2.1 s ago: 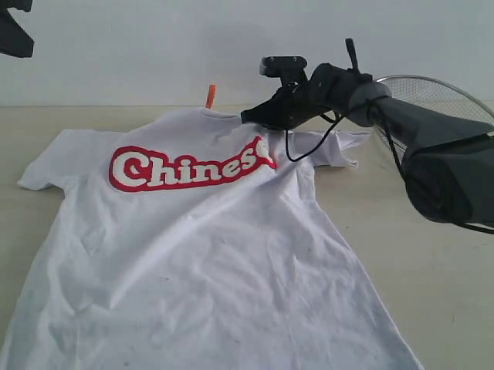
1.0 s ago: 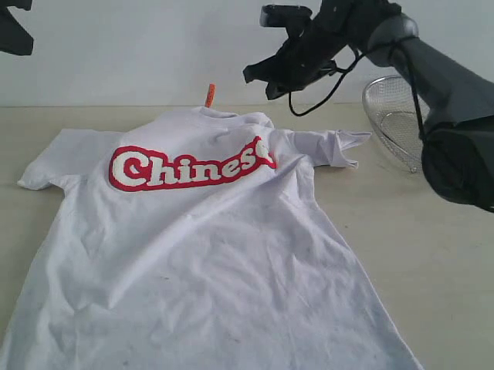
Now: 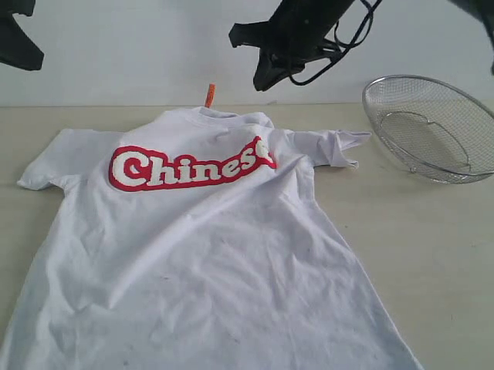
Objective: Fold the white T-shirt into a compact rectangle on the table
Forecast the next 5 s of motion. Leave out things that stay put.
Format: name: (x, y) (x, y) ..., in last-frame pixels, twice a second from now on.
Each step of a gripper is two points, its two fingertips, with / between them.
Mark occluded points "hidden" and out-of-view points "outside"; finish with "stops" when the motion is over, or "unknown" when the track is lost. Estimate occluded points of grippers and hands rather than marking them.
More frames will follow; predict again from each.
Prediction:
robot's left gripper: (40, 66)/(43, 65) (67, 150)/(69, 149) (68, 146)/(71, 145) (68, 146)/(71, 145) (63, 138)/(66, 137) (54, 125)/(57, 124) (54, 125)/(57, 124) (54, 122)/(56, 122) (53, 120)/(56, 119) (52, 116)/(55, 115) (52, 116)/(55, 115)
robot's right gripper: (257, 84)/(257, 84) (318, 177)/(318, 177) (344, 313)/(345, 313) (352, 337)/(352, 337) outside outside (326, 198)/(326, 198) (280, 146)/(280, 146) (264, 98)/(264, 98) (268, 140)/(268, 140) (271, 139)/(271, 139)

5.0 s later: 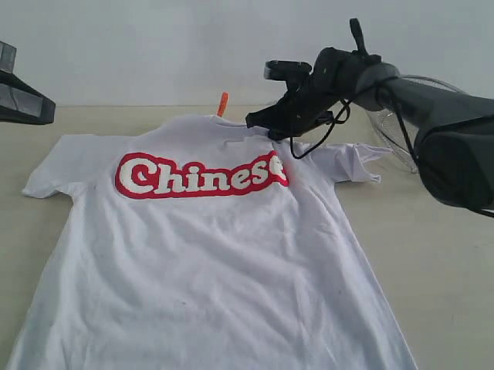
robot's left gripper: (52, 116)/(55, 115) (64, 123)/(67, 122) (165, 101)/(167, 101) (185, 106)/(186, 106) (216, 116)/(217, 116) (220, 133)/(221, 133) (222, 125)/(223, 125) (222, 121)/(223, 121) stops
robot's right gripper: (271, 139)/(271, 139) (268, 131)/(268, 131) (263, 60)/(263, 60) (304, 64)/(304, 64) (301, 118)/(301, 118) (295, 166)/(295, 166) (301, 178)/(301, 178) (295, 192)/(295, 192) (262, 204)/(262, 204) (269, 181)/(269, 181) (303, 163)/(303, 163)

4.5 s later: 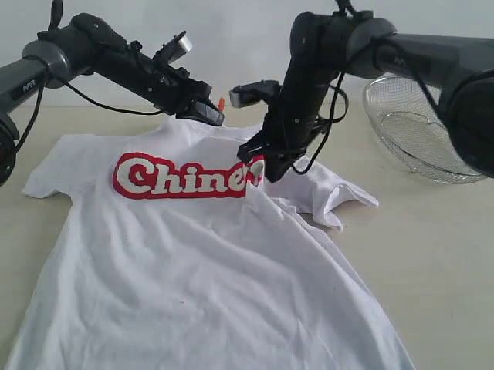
robot's left gripper: (222, 121)/(223, 121) (224, 119)/(225, 119) (224, 119)/(225, 119) (224, 119)/(225, 119) (224, 119)/(225, 119) (224, 119)/(225, 119) (224, 118)/(225, 117) (224, 106)/(225, 106) stops
robot's right gripper: (269, 181)/(269, 181) (303, 163)/(303, 163) (277, 190)/(277, 190) (269, 172)/(269, 172) (274, 141)/(274, 141) (273, 153)/(273, 153) (275, 141)/(275, 141) (283, 120)/(283, 120) (288, 122)/(289, 122) (282, 152)/(282, 152) (293, 161)/(293, 161)

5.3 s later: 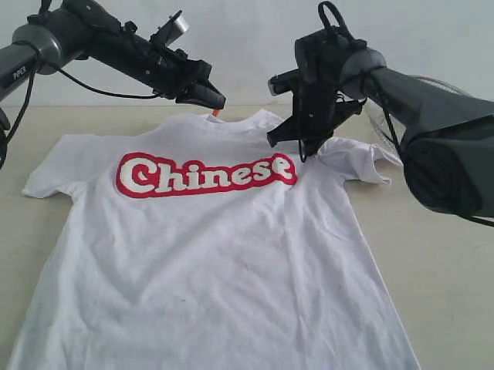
robot's left gripper: (223, 104)/(225, 103) (223, 104)/(224, 103) (176, 83)/(178, 82) (169, 76)/(170, 75) (160, 79)/(162, 77) (160, 87)/(162, 86) stops
robot's right gripper: (313, 151)/(313, 151) (316, 139)/(316, 139) (285, 112)/(285, 112) (306, 154)/(306, 154) (329, 154)/(358, 156) (339, 151)/(373, 151) (349, 159)/(384, 159) (347, 169)/(374, 170) (342, 152)/(343, 152) (269, 157)/(269, 157) (222, 185)/(256, 184)

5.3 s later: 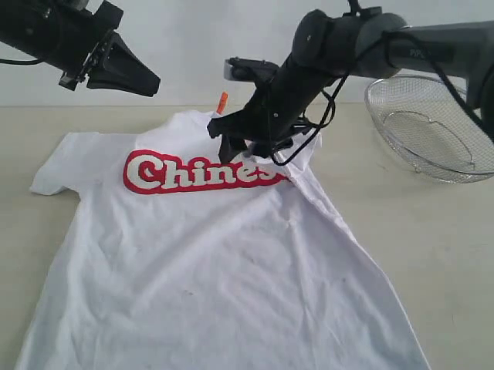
robot's left gripper: (159, 90)/(161, 88) (159, 90)/(161, 88) (159, 90)/(161, 88) (159, 90)/(161, 88) (158, 91)/(160, 89) (158, 108)/(160, 106) (159, 114)/(161, 113) (160, 112)/(162, 111) (161, 110)/(163, 109) (177, 118)/(178, 117) (191, 145)/(193, 145)
robot's right gripper: (219, 162)/(252, 160) (230, 153)/(263, 152) (285, 141)/(317, 143) (281, 137)/(290, 139) (272, 104)/(278, 106) (238, 122)/(244, 124) (207, 118)/(232, 128) (212, 95)/(236, 107) (229, 113)/(253, 122) (236, 110)/(260, 121) (272, 108)/(290, 117)

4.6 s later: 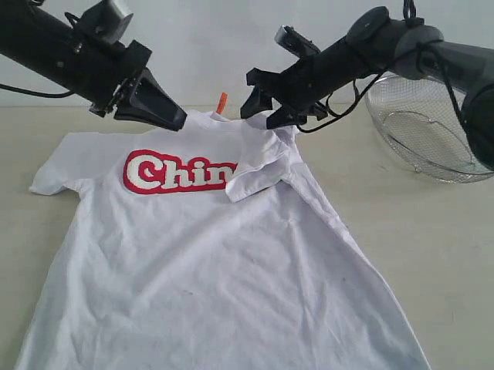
robot's left gripper: (186, 127)/(188, 126) (194, 142)/(196, 141) (231, 157)/(233, 157) (231, 171)/(233, 171) (242, 180)/(244, 180) stops
robot's right gripper: (240, 114)/(264, 125) (280, 102)/(298, 111) (292, 111)/(309, 123) (285, 113)/(301, 126) (282, 117)/(298, 131) (277, 123)/(293, 136) (283, 127)/(287, 130) (291, 117)/(294, 119) (299, 101)/(301, 103) (293, 101)/(312, 114) (293, 114)/(311, 128)

